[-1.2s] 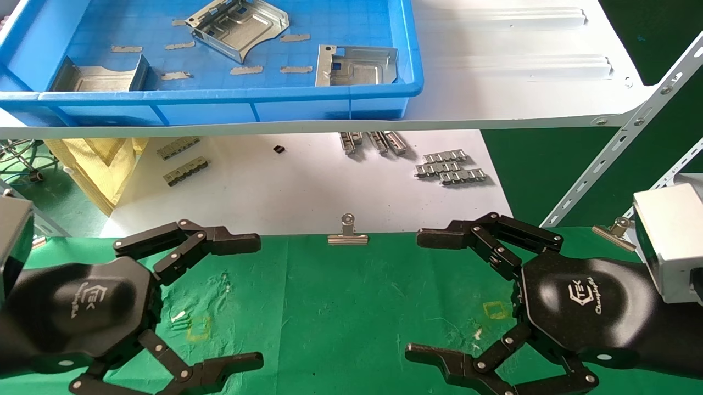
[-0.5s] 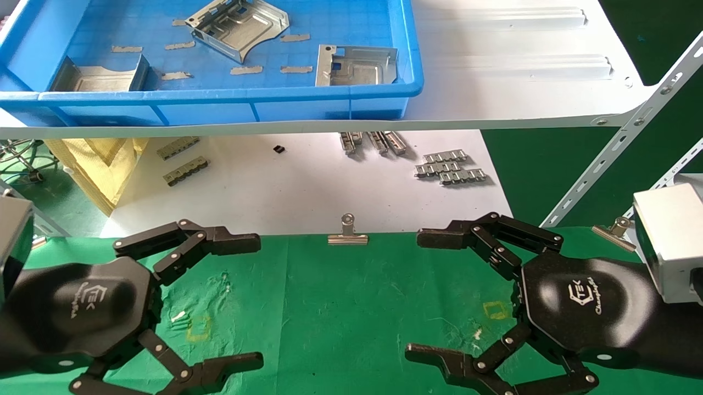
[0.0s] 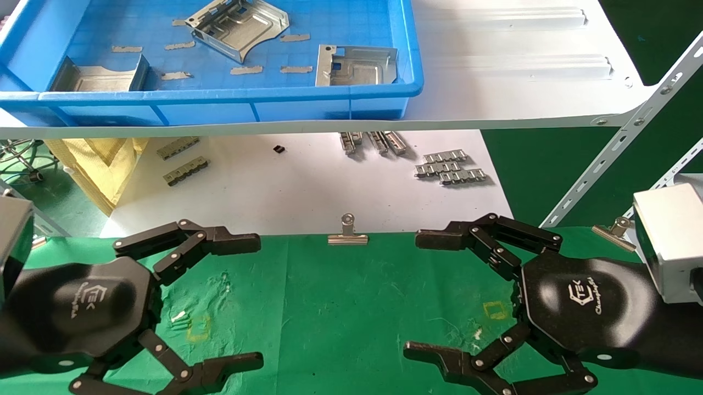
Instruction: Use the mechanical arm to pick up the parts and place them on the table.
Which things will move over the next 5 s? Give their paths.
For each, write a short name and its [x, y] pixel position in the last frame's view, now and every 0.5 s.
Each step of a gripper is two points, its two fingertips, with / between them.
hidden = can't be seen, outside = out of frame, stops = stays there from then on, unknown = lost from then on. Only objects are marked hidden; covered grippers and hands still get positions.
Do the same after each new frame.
silver metal bracket tray: [239, 26] [239, 26] [239, 26] [239, 26] [239, 26] [239, 26] [239, 26] [239, 26] [241, 21] [256, 12] [272, 77]
robot's left gripper: [259, 345]/[257, 248] [259, 345]/[257, 248] [259, 345]/[257, 248] [260, 335]/[256, 240] [271, 143]/[247, 80] [256, 6]/outside [248, 21]/outside [237, 14]/outside [221, 4]/outside outside [247, 29]/[242, 20]
robot's right gripper: [413, 353]/[416, 241] [405, 340]/[408, 249] [395, 313]/[398, 269] [393, 295]/[394, 284] [393, 292]/[394, 287] [393, 292]/[394, 287] [393, 293]/[394, 286] [394, 305]/[396, 275] [401, 332]/[405, 254] [411, 351]/[415, 242] [414, 355]/[417, 240]

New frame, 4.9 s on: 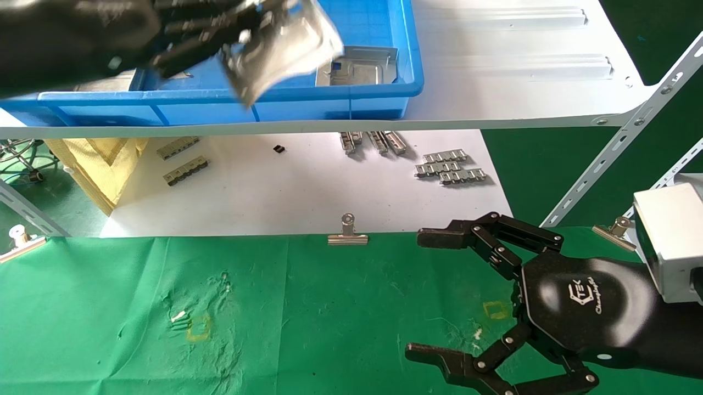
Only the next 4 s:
silver metal bracket tray: [281, 46] [234, 202] [198, 320] [192, 337] stops
robot's left gripper: [252, 7]/outside [218, 151]/[215, 141] [197, 288]/[197, 279] [192, 297]/[193, 289] [200, 276]/[198, 259] [202, 278]/[194, 242] [216, 283]/[204, 232] [233, 286]/[222, 226] [247, 299]/[238, 228]

